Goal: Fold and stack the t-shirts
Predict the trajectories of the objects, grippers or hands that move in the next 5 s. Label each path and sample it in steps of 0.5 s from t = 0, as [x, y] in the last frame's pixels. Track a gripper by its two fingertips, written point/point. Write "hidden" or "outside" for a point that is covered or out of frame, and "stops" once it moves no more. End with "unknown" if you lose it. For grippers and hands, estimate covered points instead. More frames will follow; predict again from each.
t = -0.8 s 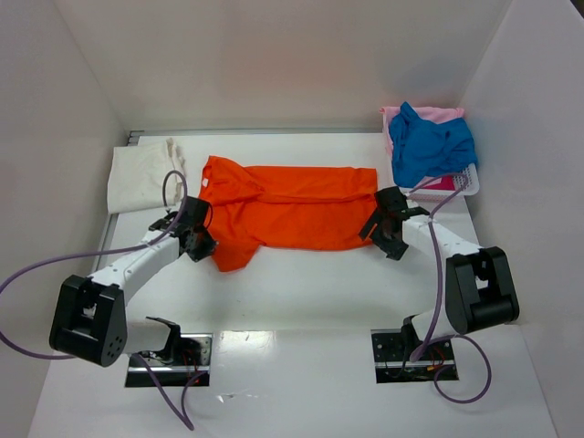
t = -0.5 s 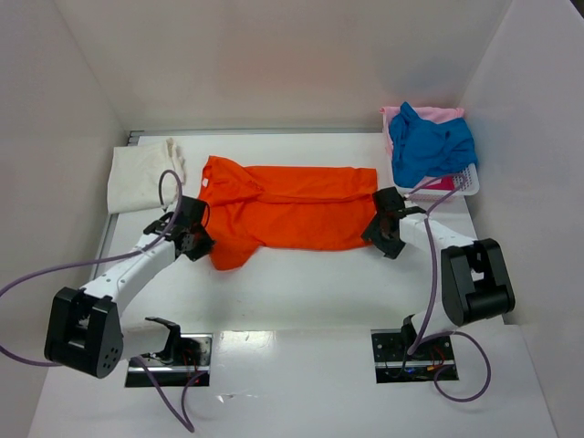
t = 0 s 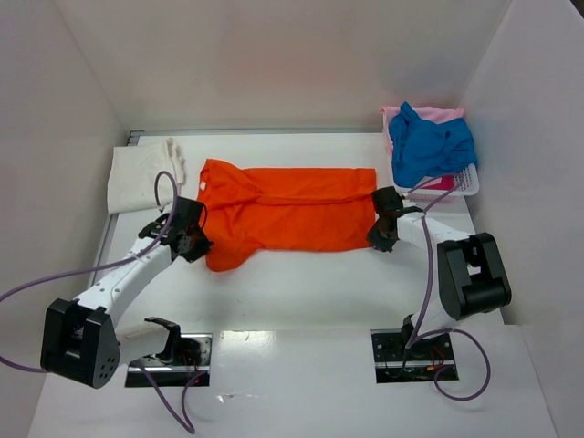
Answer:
orange t-shirt: [280, 211] [279, 208] [280, 201] [281, 194] stops
robot's left gripper: [206, 251]/[206, 251] [201, 240]/[201, 240] [195, 200]/[195, 200] [204, 188]/[204, 188] [208, 180]/[208, 180] [195, 170]/[216, 163] [206, 198]/[227, 188] [220, 205]/[234, 194] [225, 192]/[225, 191] [223, 172]/[232, 164] [210, 169]/[231, 155]
robot's right gripper: [373, 245]/[376, 247] [374, 226]/[374, 226] [372, 194]/[372, 194] [368, 185]/[368, 185] [371, 180]/[372, 180] [363, 172]/[371, 176] [363, 185]/[373, 190] stops

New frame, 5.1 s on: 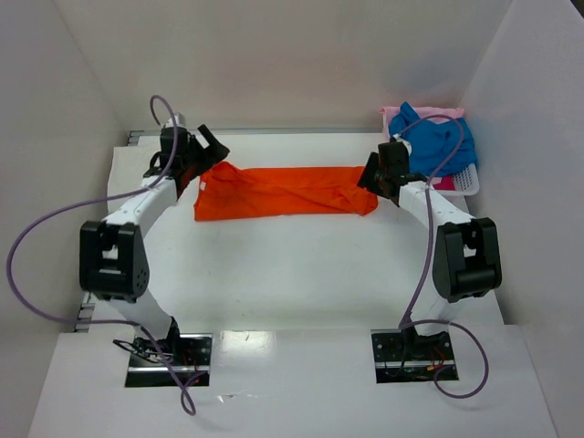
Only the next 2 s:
robot's left gripper: [206, 165]/[227, 151] [210, 200]/[227, 180] [226, 206]/[240, 184] [226, 213]/[239, 191] [223, 208]/[235, 185]
robot's right gripper: [361, 182]/[375, 188] [349, 163]/[366, 166] [341, 176]/[358, 178] [343, 181]/[354, 182] [339, 183]/[345, 183]

